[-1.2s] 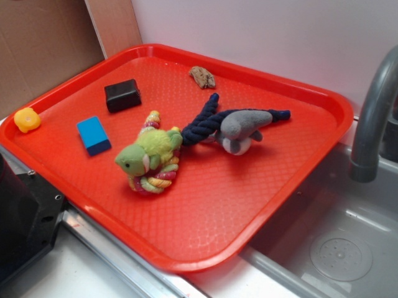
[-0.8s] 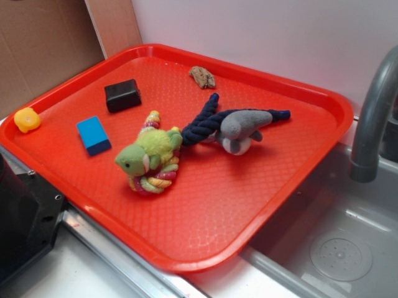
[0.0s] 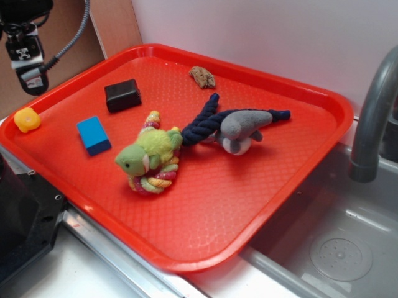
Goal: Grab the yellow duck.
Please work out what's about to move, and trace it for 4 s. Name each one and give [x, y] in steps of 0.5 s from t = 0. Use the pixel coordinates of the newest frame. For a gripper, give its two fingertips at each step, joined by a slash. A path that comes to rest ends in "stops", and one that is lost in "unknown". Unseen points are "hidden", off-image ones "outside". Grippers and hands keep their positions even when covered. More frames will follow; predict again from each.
robot's right gripper: [42, 64]/[48, 87] [42, 64]/[48, 87] [12, 96]/[7, 122] [42, 100]/[37, 126] [45, 98]/[38, 125] [35, 98]/[29, 125] [33, 109]/[28, 131] [33, 116]/[29, 130] [44, 95]/[47, 104]

